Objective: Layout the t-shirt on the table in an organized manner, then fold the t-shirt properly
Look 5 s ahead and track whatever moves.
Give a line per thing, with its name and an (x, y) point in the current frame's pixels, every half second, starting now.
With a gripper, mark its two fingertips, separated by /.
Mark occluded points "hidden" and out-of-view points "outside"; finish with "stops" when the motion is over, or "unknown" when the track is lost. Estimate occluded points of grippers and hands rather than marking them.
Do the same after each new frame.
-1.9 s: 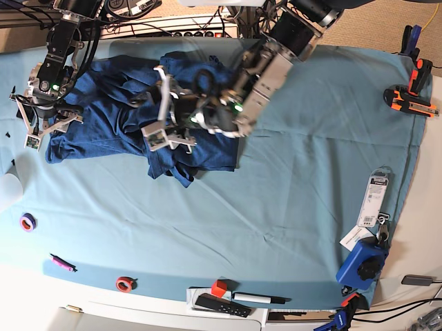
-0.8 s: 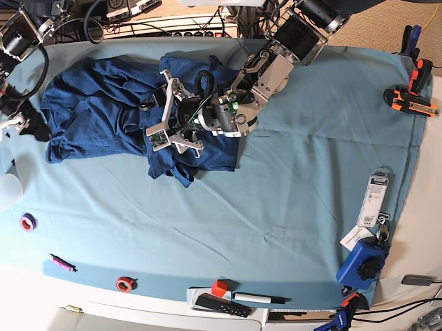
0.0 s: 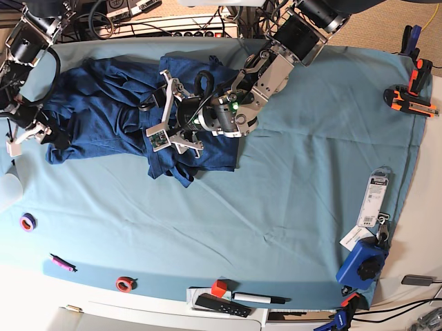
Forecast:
blue t-shirt: (147, 114) (147, 114) (150, 115) (161, 115) (174, 115) (184, 116) stops
robot's left gripper: (154, 136)/(143, 112) (156, 147)/(143, 123) (198, 185)/(179, 167) (266, 189)/(247, 175) (262, 189)/(244, 174) (263, 187)/(244, 172) stops
robot's right gripper: (73, 137)/(64, 130) (78, 135)/(68, 128) (81, 130)/(80, 129) (86, 150)/(86, 150) (142, 153)/(140, 154) (187, 145)/(184, 146) (207, 146)/(204, 148) (217, 140)/(200, 150) (242, 126)/(228, 139) (168, 144)/(148, 150) (147, 98)/(124, 104)

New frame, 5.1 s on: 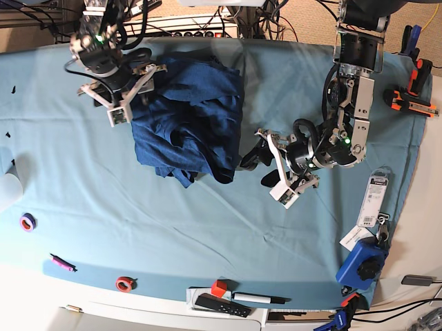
blue t-shirt: (185, 116) (189, 116) (192, 116) (195, 116) stops
robot's right gripper: (149, 96)/(126, 102) (166, 99)/(160, 101) (182, 96)/(181, 97) (241, 66)/(240, 67) (247, 63)/(238, 74) (202, 137)/(202, 137) (199, 134)/(199, 134) (237, 120)/(237, 121) (218, 141)/(218, 141) (123, 162)/(99, 159) (135, 156)/(124, 150)

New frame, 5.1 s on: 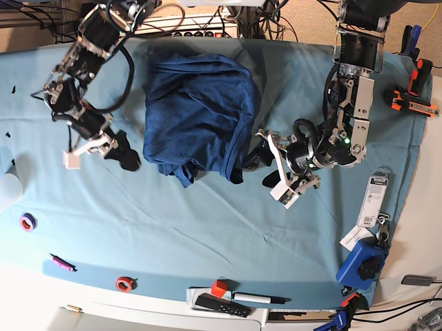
blue t-shirt: (198, 115) (198, 115) (198, 116) (197, 117) (197, 117) (197, 116) (197, 116) (197, 116) (175, 121) (138, 112) (112, 102)
robot's left gripper: (266, 187)/(247, 172) (266, 188)/(247, 173) (266, 188)/(247, 173) (268, 175)/(244, 161) (256, 129)/(235, 116) (249, 107)/(229, 95) (245, 102)/(226, 90) (237, 95)/(235, 93) (218, 120)/(216, 118) (161, 126)/(159, 123) (147, 131)/(145, 128)
robot's right gripper: (141, 162)/(131, 156) (150, 155)/(140, 150) (172, 151)/(158, 148) (166, 150)/(163, 150) (166, 149)/(163, 148) (166, 149)/(162, 148) (166, 149)/(162, 148) (166, 150)/(163, 149) (139, 150)/(137, 149) (107, 122)/(105, 120) (70, 99)/(69, 97)

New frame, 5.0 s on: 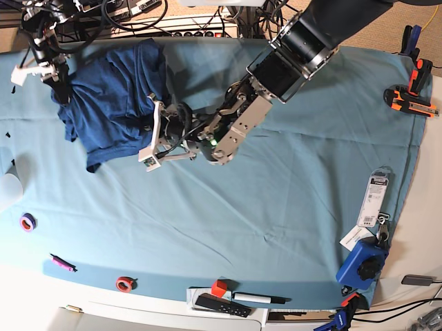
blue t-shirt: (113, 103) (103, 98) (102, 107) (102, 119) (103, 115) (104, 116) (106, 116) stops
robot's left gripper: (148, 131)/(146, 128) (136, 123)/(134, 121) (132, 151)/(130, 148) (129, 161)/(128, 158) (130, 160)/(128, 157) (136, 171)/(126, 152) (136, 188)/(126, 169) (143, 181)/(134, 162) (116, 176)/(115, 176) (119, 110)/(119, 110) (121, 112)/(120, 112)
robot's right gripper: (72, 100)/(71, 98) (60, 99)/(59, 97) (54, 102)/(54, 100) (61, 104)/(60, 102) (65, 93)/(64, 90) (66, 101)/(63, 94) (37, 111)/(34, 104) (19, 116)/(16, 112) (22, 129)/(22, 129) (88, 157)/(87, 157) (84, 156)/(83, 156)

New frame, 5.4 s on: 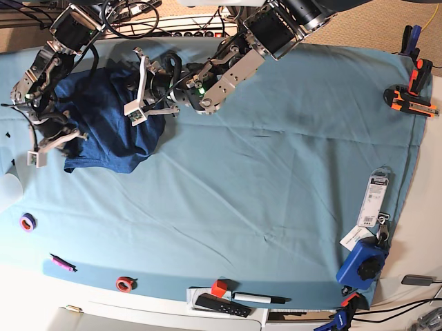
robot's left gripper: (129, 89)/(128, 89) (132, 66)/(132, 66) (110, 65)/(110, 65) (113, 123)/(113, 122) (106, 125)/(106, 124) (120, 140)/(120, 140) (136, 148)/(135, 148) (117, 149)/(117, 149) (120, 190)/(120, 189) (268, 196)/(267, 196) (330, 159)/(330, 158)
robot's right gripper: (80, 152)/(79, 152) (62, 161)/(62, 161) (48, 163)/(48, 163) (62, 105)/(62, 104) (77, 98)/(77, 98) (76, 97)/(76, 97) (78, 96)/(78, 96) (62, 103)/(62, 102) (20, 107)/(20, 107) (3, 105)/(3, 105) (14, 83)/(14, 83)

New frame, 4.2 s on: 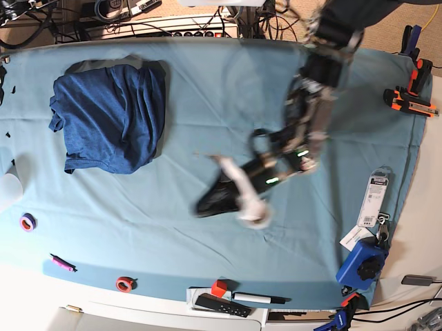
robot's left gripper: (192, 217)/(191, 217) (297, 187)/(297, 187) (341, 122)/(341, 122) (332, 56)/(332, 56) (339, 23)/(339, 23) (362, 10)/(361, 10) outside (329, 25)/(329, 25) (337, 28)/(337, 28) (302, 33)/(302, 33) (304, 26)/(304, 26)
robot's right gripper: (3, 105)/(3, 105) (7, 102)/(6, 102) (22, 64)/(22, 64) (32, 33)/(31, 33) (105, 7)/(104, 7) outside outside outside (159, 4)/(159, 4) (169, 18)/(169, 18) (160, 29)/(159, 29)

